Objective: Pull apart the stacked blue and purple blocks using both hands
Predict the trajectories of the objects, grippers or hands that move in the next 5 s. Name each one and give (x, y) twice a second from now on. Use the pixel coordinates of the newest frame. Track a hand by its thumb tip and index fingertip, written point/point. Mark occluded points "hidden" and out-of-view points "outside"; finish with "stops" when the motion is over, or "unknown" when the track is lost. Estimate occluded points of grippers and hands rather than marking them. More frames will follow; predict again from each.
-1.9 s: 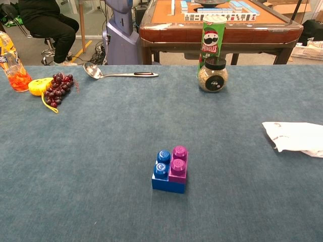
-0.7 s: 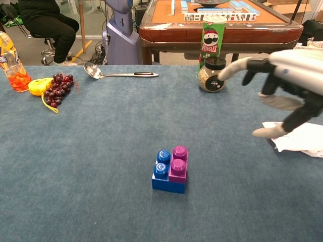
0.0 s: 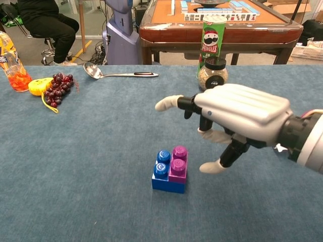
blue block: (170, 174) (170, 174) (170, 174) (170, 172) (173, 163) (173, 161) stops
purple block: (179, 165) (179, 165) (179, 165) (179, 162) (181, 151) (181, 148) stops
right robot hand: (201, 169)/(156, 108) (188, 181)/(143, 123) (179, 184)/(135, 130) (177, 181)/(137, 128) (184, 167)/(148, 117) (187, 167)/(152, 119) (189, 162)/(157, 124) (193, 159)/(163, 126) (194, 162)/(165, 131) (195, 164)/(172, 140) (194, 164)/(172, 139)

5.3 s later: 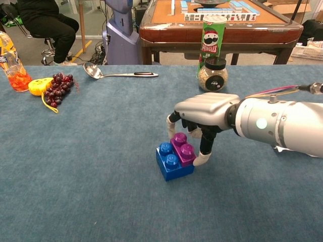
blue block: (175, 161) (174, 139) (173, 95) (166, 68) (155, 56) (145, 48) (136, 48) (133, 51) (130, 52) (130, 53) (128, 61)
purple block: (183, 149) (185, 128) (190, 86) (186, 58) (176, 45) (161, 36) (152, 36) (150, 39) (149, 40) (148, 37) (155, 35)
left robot hand: outside outside (24, 87)/(31, 44) (48, 74)/(55, 34) (89, 53)/(95, 17) (119, 62)/(120, 24) (125, 63)/(122, 28) (127, 63)/(121, 31) (127, 63)/(116, 35) (128, 65)/(116, 37) (126, 73)/(116, 44)
right robot hand: (194, 163)/(173, 139) (194, 144)/(175, 117) (195, 104)/(179, 73) (190, 78)/(175, 44) (180, 66)/(166, 31) (166, 55)/(153, 23) (156, 55)/(144, 24) (153, 59)/(141, 27) (152, 60)/(140, 27) (152, 57)/(140, 25) (159, 54)/(148, 22)

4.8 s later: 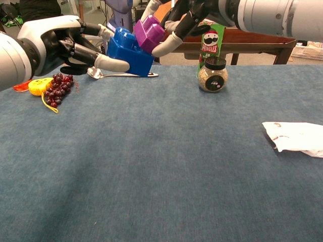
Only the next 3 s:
blue block: (130, 53) (126, 72) (116, 119) (111, 146) (117, 146) stops
purple block: (149, 34) (164, 37) (185, 80) (177, 117) (150, 109) (153, 110) (153, 110)
left robot hand: (128, 67)/(116, 39) (124, 81)/(116, 52) (112, 127)/(113, 91) (95, 141)/(102, 89) (69, 136)/(79, 84) outside outside
right robot hand: (153, 53)/(142, 21) (168, 55)/(157, 24) (194, 92)/(178, 60) (210, 109)/(185, 59) (260, 97)/(233, 47) (313, 93)/(285, 52) outside

